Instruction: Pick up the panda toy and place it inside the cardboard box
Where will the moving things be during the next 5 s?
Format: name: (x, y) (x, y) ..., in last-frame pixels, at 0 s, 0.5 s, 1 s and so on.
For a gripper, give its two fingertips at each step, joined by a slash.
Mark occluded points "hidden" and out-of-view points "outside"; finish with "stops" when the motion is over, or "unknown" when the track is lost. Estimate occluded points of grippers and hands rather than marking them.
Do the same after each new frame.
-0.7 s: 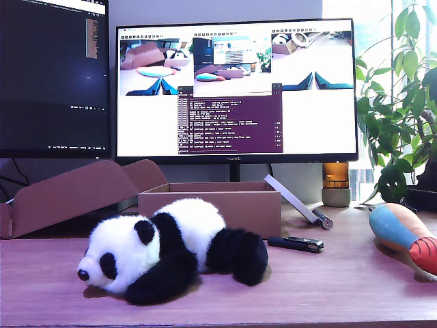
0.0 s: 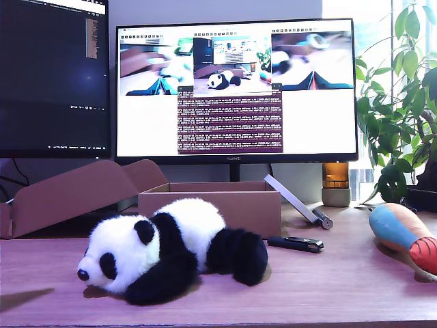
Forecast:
black and white plush panda: (173, 251) (173, 251) (173, 251) (173, 251) (173, 251) (174, 243) (175, 230) (185, 200) (213, 128) (212, 112) (212, 163)
left gripper: outside outside (57, 152)/(53, 161) (128, 150)/(140, 138) (140, 189)/(167, 182) (147, 216)/(182, 214) (146, 216)/(177, 219) (156, 198)/(183, 203) (190, 129)/(211, 133) (191, 116)/(209, 119) (192, 159)/(209, 162)

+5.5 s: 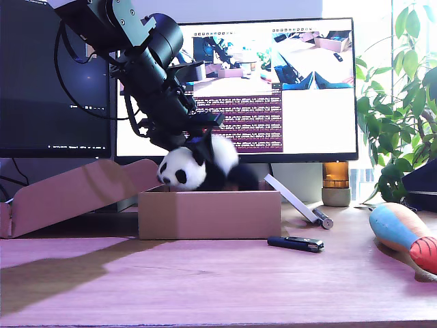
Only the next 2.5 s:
black and white plush panda: (207, 168) (208, 202) stops
left gripper: (183, 157)/(213, 163) (190, 157)/(211, 161) (179, 92)/(186, 90) (117, 53)/(121, 51) (53, 61)/(58, 57) outside

